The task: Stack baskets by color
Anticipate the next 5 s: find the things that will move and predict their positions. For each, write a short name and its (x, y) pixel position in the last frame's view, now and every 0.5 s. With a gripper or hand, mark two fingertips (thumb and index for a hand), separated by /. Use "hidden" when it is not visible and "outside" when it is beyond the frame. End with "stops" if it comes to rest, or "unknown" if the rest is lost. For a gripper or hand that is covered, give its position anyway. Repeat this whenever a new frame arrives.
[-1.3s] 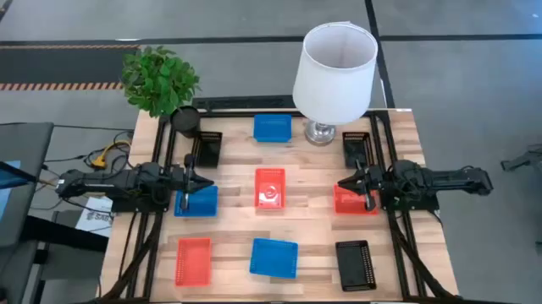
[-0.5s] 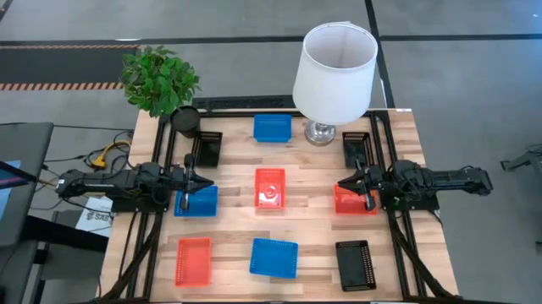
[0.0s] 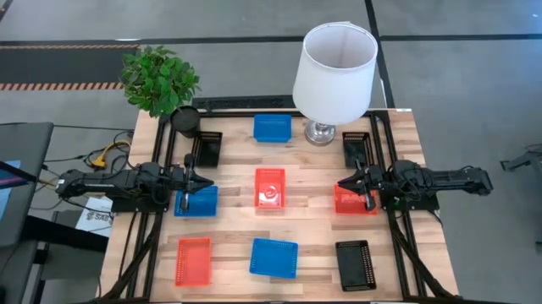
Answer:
blue plastic basket: (196, 201) (196, 201) (196, 201) (196, 201) (196, 201) (196, 201) (196, 201) (196, 201) (202, 201) (225, 182) (254, 145)
robot's left gripper: (215, 184)/(215, 184) (215, 184)/(215, 184) (215, 184)/(215, 184) (215, 182)/(215, 182) (209, 172)/(209, 172) (212, 185)/(212, 185) (211, 188)/(211, 196) (208, 182)/(211, 194) (210, 192)/(210, 193) (235, 172)/(235, 172) (267, 124)/(267, 124)
robot's right gripper: (339, 185)/(338, 182) (339, 185)/(338, 182) (339, 185)/(338, 182) (339, 185)/(338, 182) (346, 172)/(345, 170) (327, 175)/(327, 173) (312, 187)/(311, 178) (311, 189)/(310, 179) (312, 190)/(311, 180) (313, 194)/(312, 187) (314, 195)/(313, 190)

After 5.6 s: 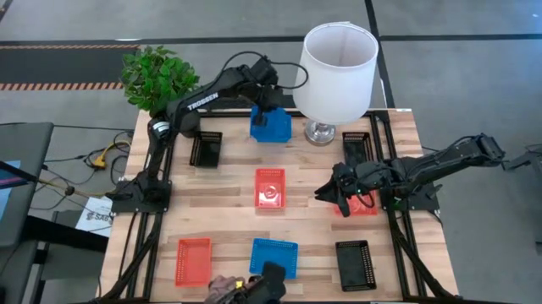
human hand: (237, 288)/(243, 279) (235, 283)/(243, 274) (238, 282)/(251, 271) (227, 293)/(239, 283) outside outside outside outside outside outside outside
robot's left gripper: (277, 110)/(277, 110) (275, 113)/(275, 113) (275, 111)/(274, 115) (263, 112)/(262, 121) (256, 141)/(255, 146) (224, 183)/(223, 184) (213, 216)/(213, 217) (223, 207)/(222, 216) (221, 205)/(218, 218) (203, 230)/(198, 242) (205, 232)/(202, 245)
robot's right gripper: (315, 198)/(315, 193) (315, 198)/(315, 192) (315, 198)/(315, 192) (315, 198)/(315, 192) (316, 198)/(316, 193) (316, 201)/(316, 195) (314, 197)/(314, 189) (341, 205)/(344, 190) (350, 223)/(351, 207) (349, 223)/(351, 207) (343, 216)/(344, 200)

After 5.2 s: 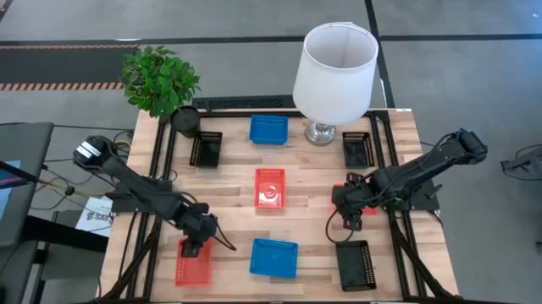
red plastic basket: (193, 262) (193, 262) (210, 237) (251, 193) (267, 180) (266, 184) (268, 187) stops
robot's left gripper: (205, 233)/(203, 246) (205, 243)/(205, 245) (218, 224)/(218, 224) (263, 161)/(263, 161) (278, 167)/(278, 167) (276, 168)/(276, 168) (275, 166)/(275, 170) (276, 160)/(275, 169) (251, 163)/(252, 174) (239, 174)/(239, 183) (234, 179)/(235, 187)

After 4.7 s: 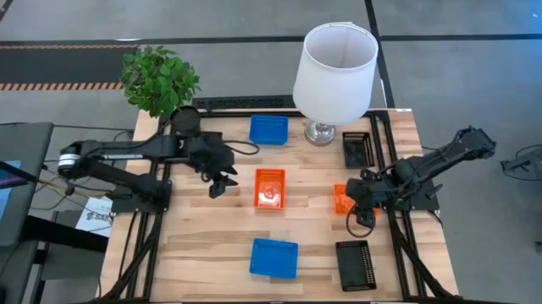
red plastic basket: (356, 199) (356, 199) (356, 199) (350, 199) (314, 184) (283, 180) (275, 180) (272, 181) (273, 184) (270, 185) (268, 187)
robot's left gripper: (237, 175)/(238, 184) (235, 181)/(235, 189) (235, 183)/(235, 192) (235, 184)/(235, 193) (234, 180)/(233, 189) (233, 162)/(232, 172) (231, 154)/(231, 163) stops
robot's right gripper: (352, 213)/(353, 198) (347, 218)/(347, 202) (351, 221)/(353, 206) (347, 213)/(347, 212) (316, 200)/(316, 199) (289, 189)/(289, 189) (280, 189)/(280, 189) (284, 187)/(283, 187) (285, 188)/(283, 187) (286, 188)/(281, 187) (283, 190)/(275, 188)

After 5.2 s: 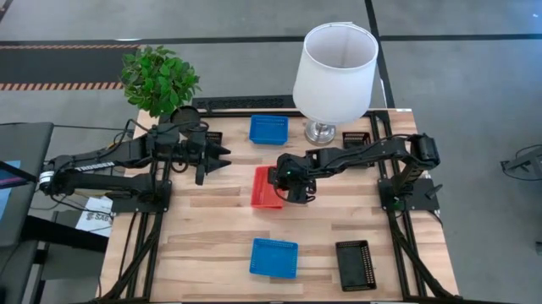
black plastic basket: (206, 149) (206, 149) (206, 149) (206, 149) (206, 149) (206, 149) (206, 149) (223, 157) (244, 167) (258, 176) (263, 183)
robot's left gripper: (231, 153)/(231, 162) (231, 153)/(231, 162) (231, 153)/(231, 162) (231, 154)/(231, 163) (226, 158)/(227, 167) (218, 156)/(224, 161) (217, 156)/(225, 159) (220, 160)/(222, 160) (238, 163)/(238, 163) (244, 193)/(243, 193) (248, 194)/(248, 194)
robot's right gripper: (282, 190)/(276, 188) (280, 189)/(280, 189) (284, 187)/(278, 185) (291, 185)/(283, 178) (323, 187)/(325, 178) (344, 198)/(348, 190) (347, 196)/(351, 190) (348, 196)/(350, 189) (342, 193)/(344, 187) (303, 191)/(300, 182) (288, 191)/(282, 179)

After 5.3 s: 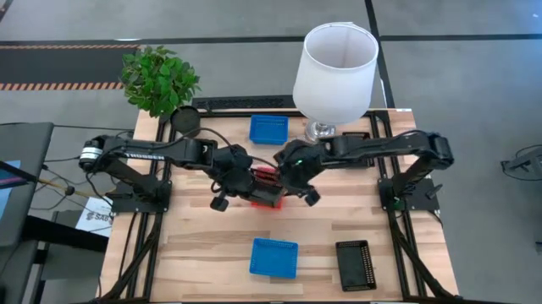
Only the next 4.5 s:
black plastic basket: (265, 187) (269, 189) (292, 188) (340, 173) (357, 151) (358, 143) (358, 142) (358, 143) (359, 147) (359, 148)
robot's left gripper: (247, 197)/(247, 197) (249, 197)/(249, 197) (258, 178)/(254, 190) (231, 146)/(231, 160) (230, 142)/(232, 154) stops
robot's right gripper: (284, 197)/(275, 185) (282, 202)/(281, 200) (305, 206)/(305, 206) (346, 194)/(346, 194) (358, 173)/(358, 172) (364, 164)/(364, 164) (361, 157)/(361, 157) (361, 160)/(361, 160) (362, 163)/(361, 160) (362, 165)/(362, 159)

